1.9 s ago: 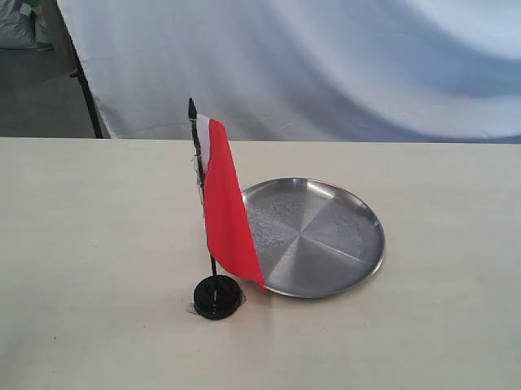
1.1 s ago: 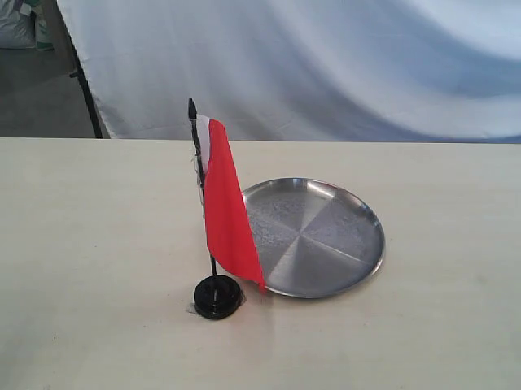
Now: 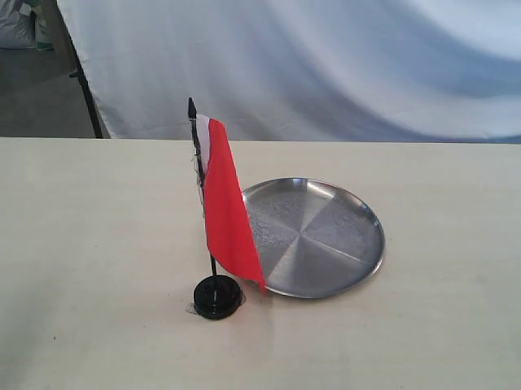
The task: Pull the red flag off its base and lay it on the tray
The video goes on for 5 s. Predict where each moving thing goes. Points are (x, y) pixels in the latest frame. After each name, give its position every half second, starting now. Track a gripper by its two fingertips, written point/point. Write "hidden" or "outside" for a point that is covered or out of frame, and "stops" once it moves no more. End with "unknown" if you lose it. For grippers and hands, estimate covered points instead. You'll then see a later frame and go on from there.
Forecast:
robot's left gripper: outside outside outside (27, 159)/(27, 159) (95, 189)/(95, 189) (137, 227)/(137, 227) (154, 225)/(183, 238) (165, 215)/(188, 224) (175, 236)/(203, 246) (188, 233)/(191, 234) (190, 232)/(192, 232)

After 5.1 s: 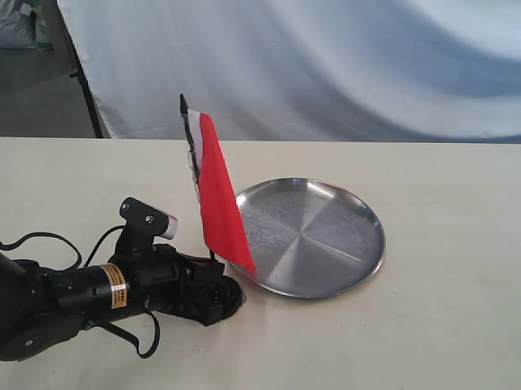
red flag on black pole: (217, 196) (229, 203) (248, 181) (247, 173) (232, 175) (214, 180) (181, 200) (148, 220) (189, 182) (241, 143) (261, 161)
robot's left gripper: (192, 233)/(194, 234) (194, 232)/(197, 233) (201, 220)/(204, 221) (199, 222)/(201, 223) (192, 229)/(195, 230) (192, 237)/(194, 238) (189, 243)/(191, 245) (190, 244)/(192, 245) (199, 206)/(202, 207) (257, 186)/(259, 186) (282, 195)/(284, 195)

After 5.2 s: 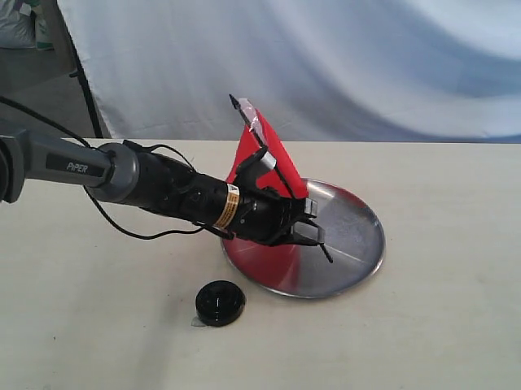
red flag on black pole: (269, 169) (277, 207) stops
robot's left gripper: (284, 197)/(286, 196) (271, 201)/(295, 189) (282, 203)/(302, 193) (287, 136)/(287, 136) (159, 110)/(159, 110) (19, 119)/(19, 119) outside outside outside outside outside

